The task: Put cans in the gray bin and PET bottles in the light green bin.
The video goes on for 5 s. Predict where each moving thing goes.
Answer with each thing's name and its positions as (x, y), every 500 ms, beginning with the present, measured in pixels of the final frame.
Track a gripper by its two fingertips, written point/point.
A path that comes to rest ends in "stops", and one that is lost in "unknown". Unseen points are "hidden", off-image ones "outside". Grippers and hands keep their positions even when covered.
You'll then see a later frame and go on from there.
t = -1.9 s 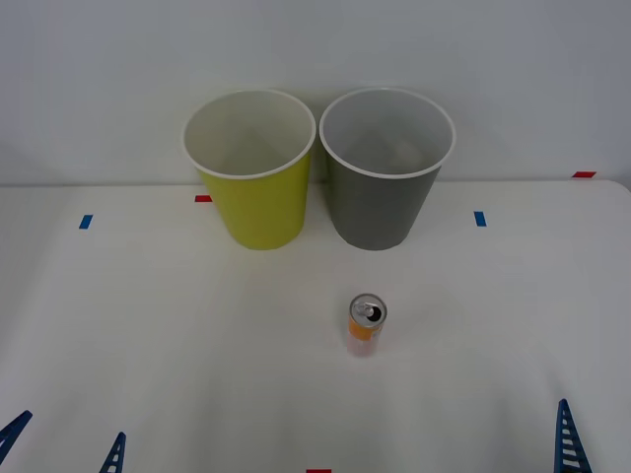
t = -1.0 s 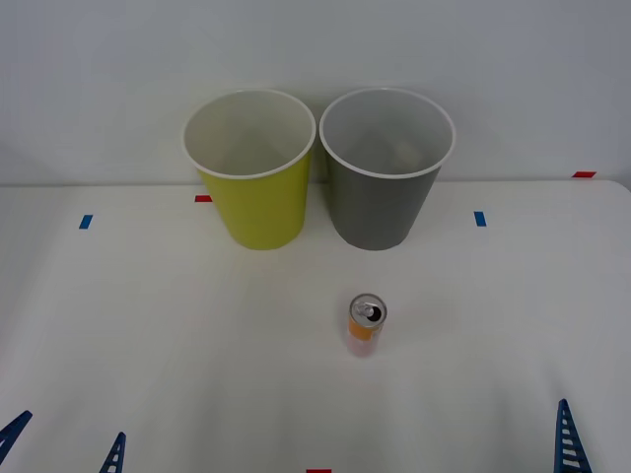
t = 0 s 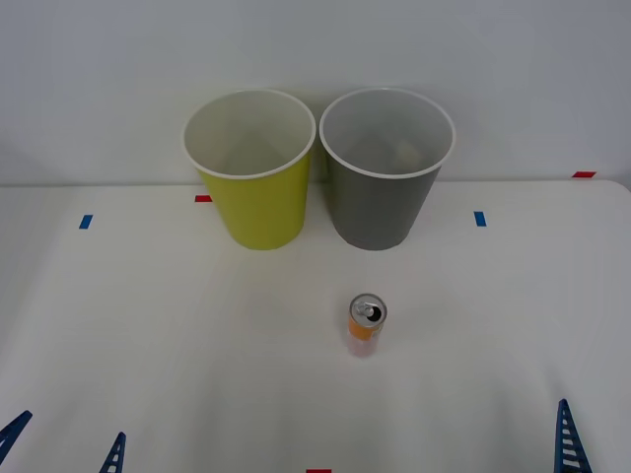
robot's right gripper: (569, 404)/outside (569, 404)/outside (565, 407)/(627, 410) (531, 418)/(594, 415) (495, 431)/(567, 413) (477, 438)/(552, 407) (468, 431)/(542, 399) (436, 416)/(505, 383) (397, 389)/(459, 353) (360, 363)/(418, 327) (339, 339)/(394, 303)

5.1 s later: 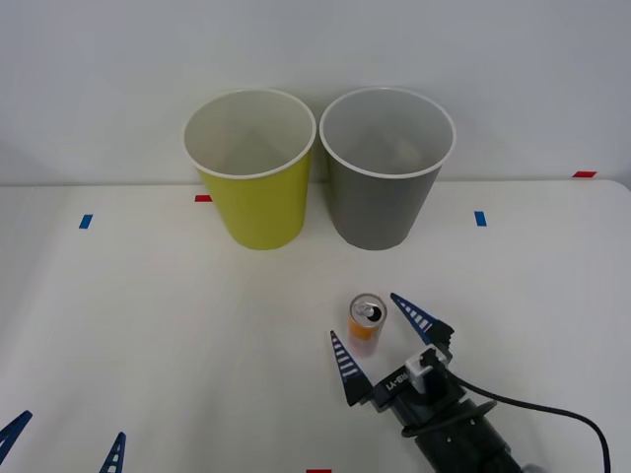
orange and pink can: (366, 325) (366, 325) (369, 323) (376, 316) (386, 294) (414, 257) (432, 214) (422, 162) (413, 107) (415, 71) (412, 54)
robot's right gripper: (334, 333)/(390, 297) (326, 319)/(381, 285) (347, 306)/(364, 296) (358, 304)/(361, 302) (374, 276)/(375, 276) (397, 237)/(398, 236) (428, 194)/(429, 194) (411, 142)/(413, 141) (395, 74)/(397, 73) (399, 45)/(401, 44) (398, 27)/(399, 27)

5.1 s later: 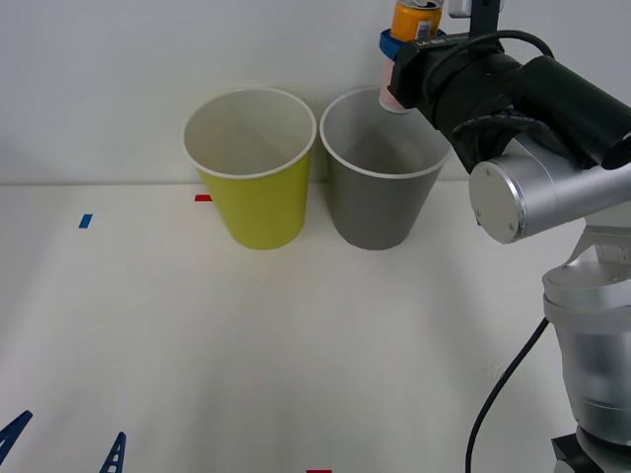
orange and pink can: (411, 52) (411, 52) (402, 102) (393, 156) (385, 182) hidden hidden hidden hidden hidden hidden
robot's right gripper: (398, 26)/(400, 26) (399, 26)/(401, 26) (389, 23)/(403, 21) (352, 21)/(427, 10) (393, 70)/(472, 53) (465, 124)/(547, 112) (493, 184)/(576, 178) (500, 218)/(588, 210) (513, 295)/(604, 282) (528, 354)/(622, 348) (530, 399)/(619, 400)

